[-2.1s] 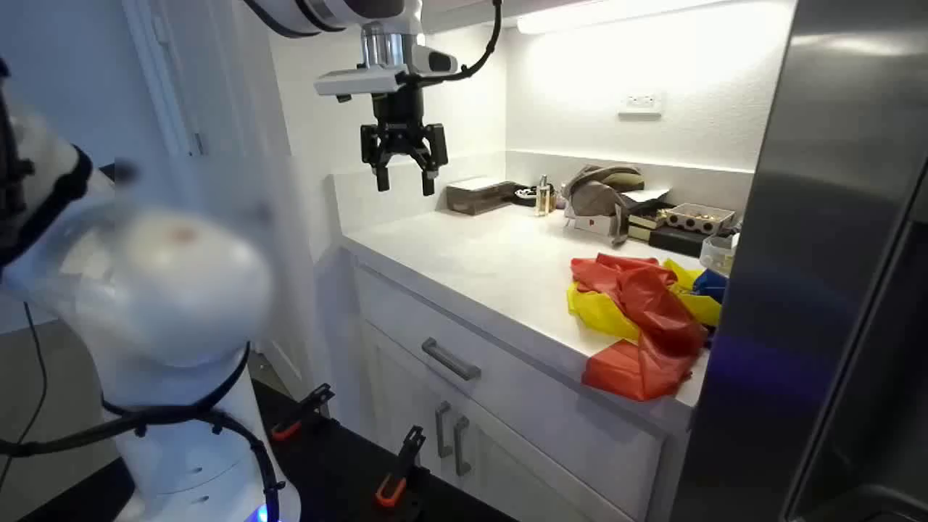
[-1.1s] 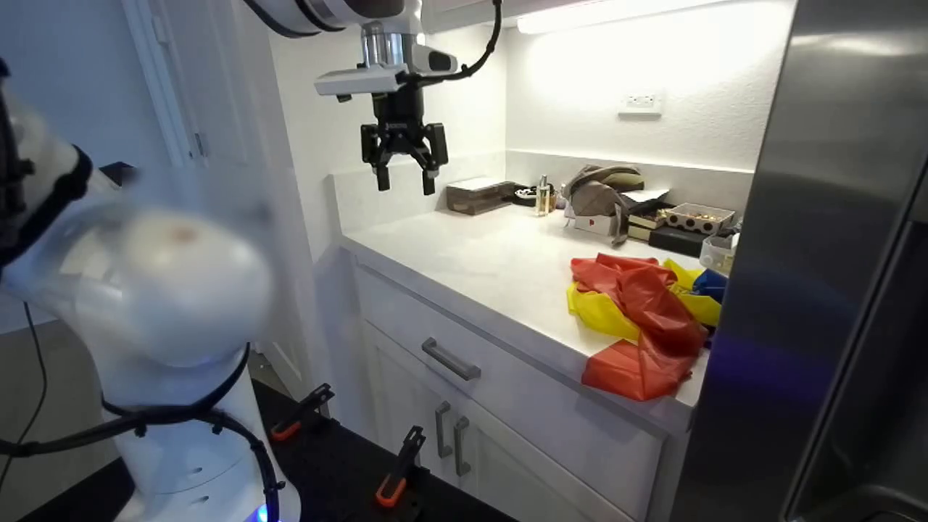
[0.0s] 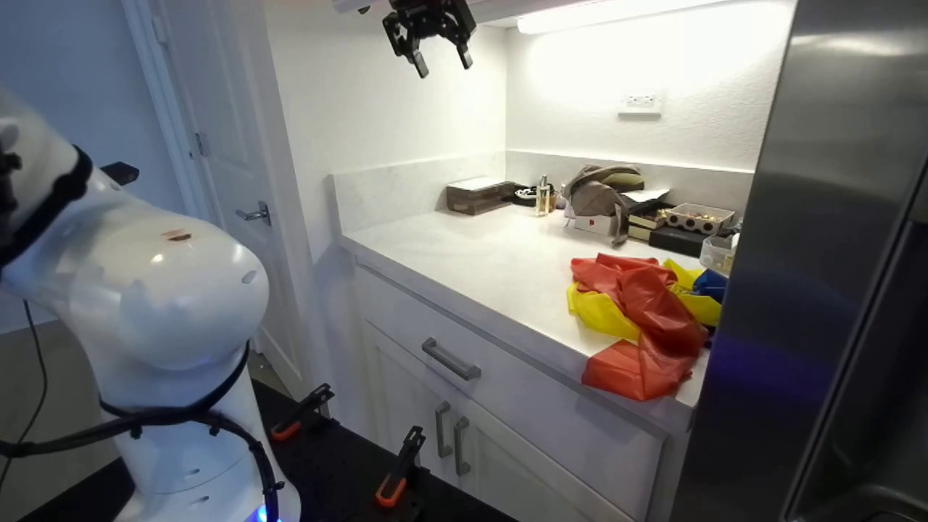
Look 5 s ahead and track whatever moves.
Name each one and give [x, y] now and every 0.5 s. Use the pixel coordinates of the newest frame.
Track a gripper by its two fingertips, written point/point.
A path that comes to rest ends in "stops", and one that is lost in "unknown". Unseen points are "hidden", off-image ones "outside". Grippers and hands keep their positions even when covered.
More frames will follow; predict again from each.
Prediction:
black two-finger gripper: [423, 77]/[468, 67] [454, 35]/[500, 20] outside outside outside outside outside outside outside outside outside

